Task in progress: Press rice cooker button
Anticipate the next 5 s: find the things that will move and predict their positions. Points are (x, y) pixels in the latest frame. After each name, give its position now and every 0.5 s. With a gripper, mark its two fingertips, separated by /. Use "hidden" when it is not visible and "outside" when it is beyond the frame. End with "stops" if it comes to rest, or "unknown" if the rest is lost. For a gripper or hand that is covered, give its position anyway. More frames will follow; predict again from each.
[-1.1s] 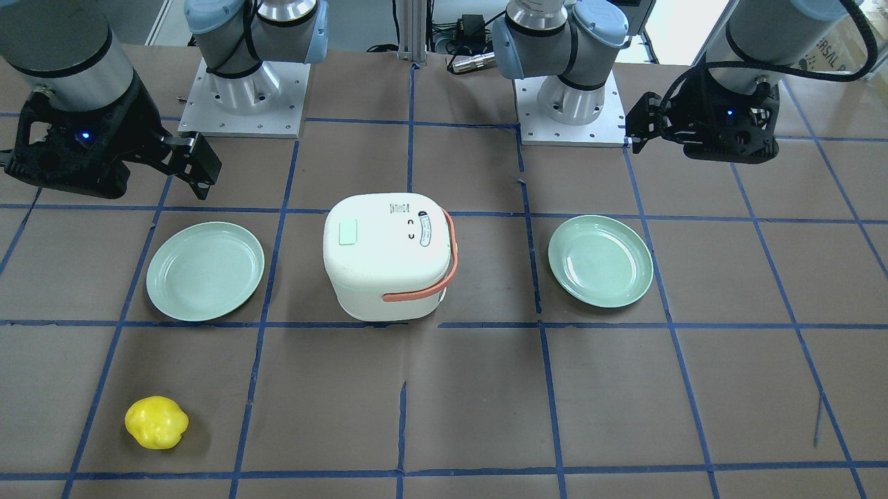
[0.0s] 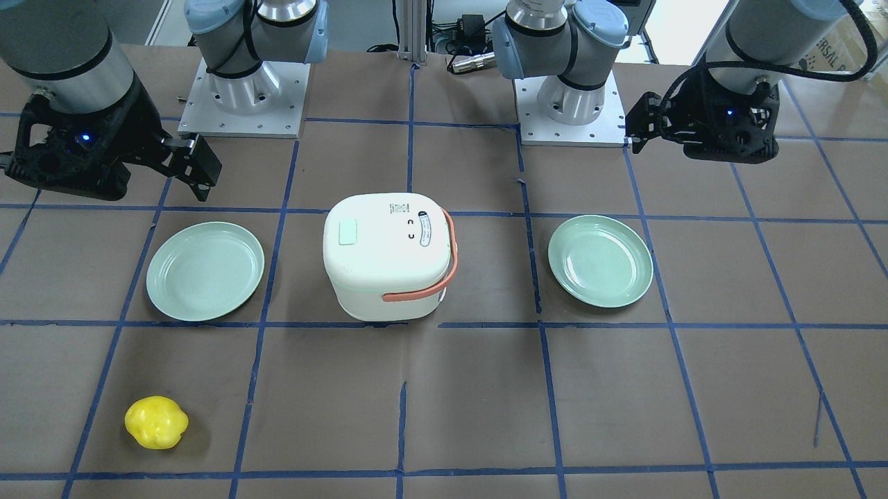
robot's right gripper: (201, 195)/(128, 182) (202, 196)/(128, 182) (203, 195)/(130, 182) (282, 191)/(212, 183) (354, 205)/(312, 205) (353, 228)/(345, 228) (354, 238)/(346, 238) (350, 238)/(345, 238) stops

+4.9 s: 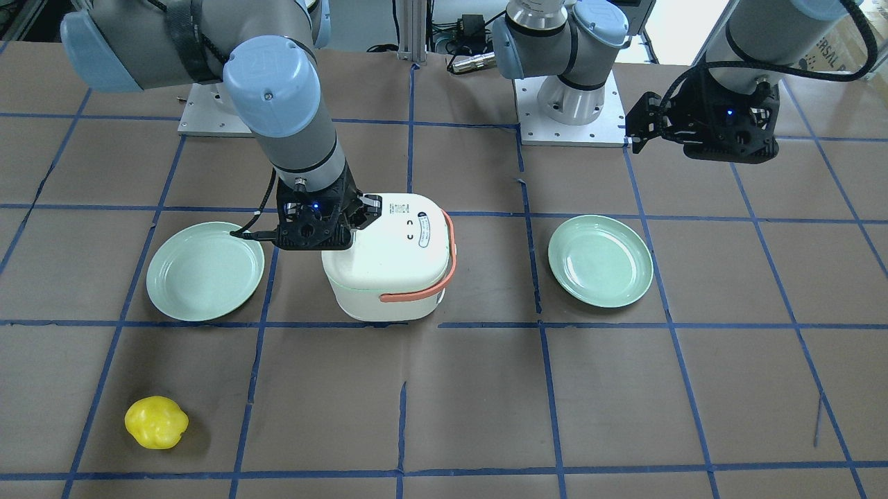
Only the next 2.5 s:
white rice cooker lid: (388, 238) (410, 219) (426, 205) (433, 204) (439, 203) (443, 202)
robot's right gripper: (347, 236)/(344, 236) (345, 236)/(323, 235) (322, 216)/(251, 209) (232, 203)/(157, 193) (200, 202)/(125, 191) (202, 199)/(127, 189)

